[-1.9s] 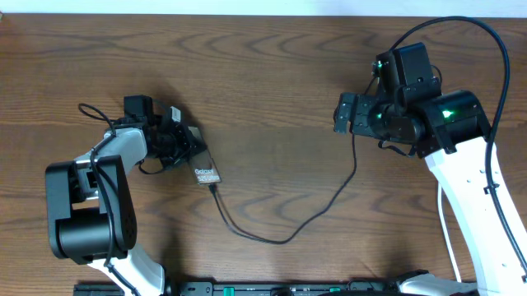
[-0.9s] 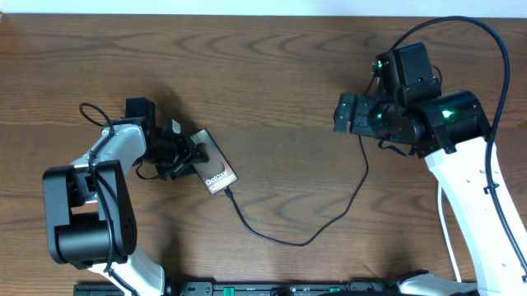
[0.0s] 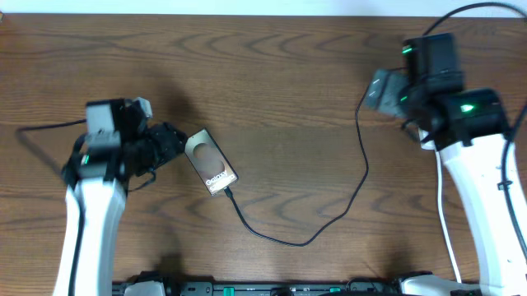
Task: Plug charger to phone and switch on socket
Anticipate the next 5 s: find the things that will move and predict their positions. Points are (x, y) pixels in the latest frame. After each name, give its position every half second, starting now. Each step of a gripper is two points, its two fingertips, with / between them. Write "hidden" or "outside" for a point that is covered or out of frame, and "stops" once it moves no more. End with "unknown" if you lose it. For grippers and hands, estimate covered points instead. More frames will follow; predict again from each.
robot's left gripper: (169, 146)/(185, 136) (150, 148)/(177, 142) (151, 153)/(178, 147) (148, 154)/(181, 146) (148, 157)/(182, 149) stops
robot's right gripper: (381, 85)/(428, 98) (451, 75)/(481, 98) (420, 102)/(446, 118) (428, 94)/(458, 106) (415, 91)/(445, 100) (413, 96)/(442, 106) (409, 98)/(438, 109) (408, 95)/(437, 105) (408, 96)/(437, 105) (407, 100)/(437, 110) (409, 100)/(439, 110)

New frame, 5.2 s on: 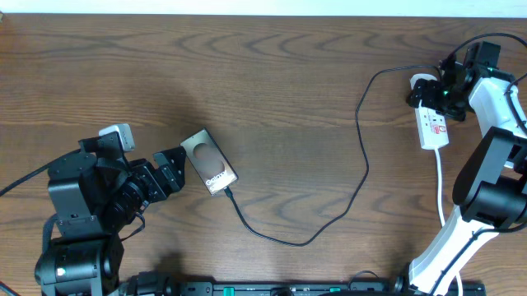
robot's right gripper: (409, 100)/(440, 109) (407, 99)/(437, 109) (406, 99)/(436, 109) (406, 99)/(436, 109) (405, 99)/(435, 109) (404, 99)/(435, 109) (409, 96)/(438, 108) (417, 89)/(445, 102) (411, 91)/(439, 104) stops

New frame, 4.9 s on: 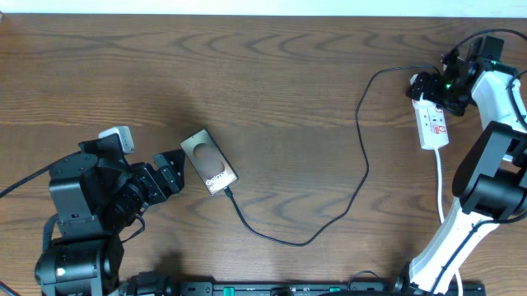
robot's left gripper: (148, 163)/(182, 153) (149, 165)/(183, 154) (149, 165)/(183, 155) (149, 165)/(183, 155) (149, 165)/(183, 155) (149, 166)/(183, 155) (149, 166)/(183, 155) (149, 166)/(183, 155) (149, 166)/(183, 155) (150, 167)/(185, 157) (149, 172)/(185, 171)
robot's right gripper: (408, 93)/(437, 105) (407, 94)/(437, 105) (407, 95)/(436, 105) (406, 95)/(435, 106) (407, 94)/(436, 105) (402, 98)/(431, 111) (401, 103)/(428, 117) (441, 84)/(483, 106) (450, 84)/(495, 107) stops

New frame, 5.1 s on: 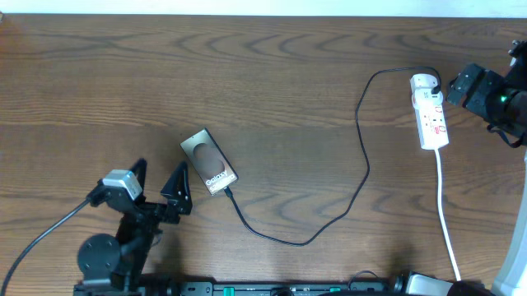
robot's right gripper: (450, 85)/(495, 107) (450, 85)/(495, 107) (450, 85)/(495, 107) (450, 85)/(495, 107) (450, 85)/(495, 107) (451, 61)/(499, 80) (407, 109)/(455, 108) (391, 153)/(433, 152) (380, 167)/(419, 170) stops

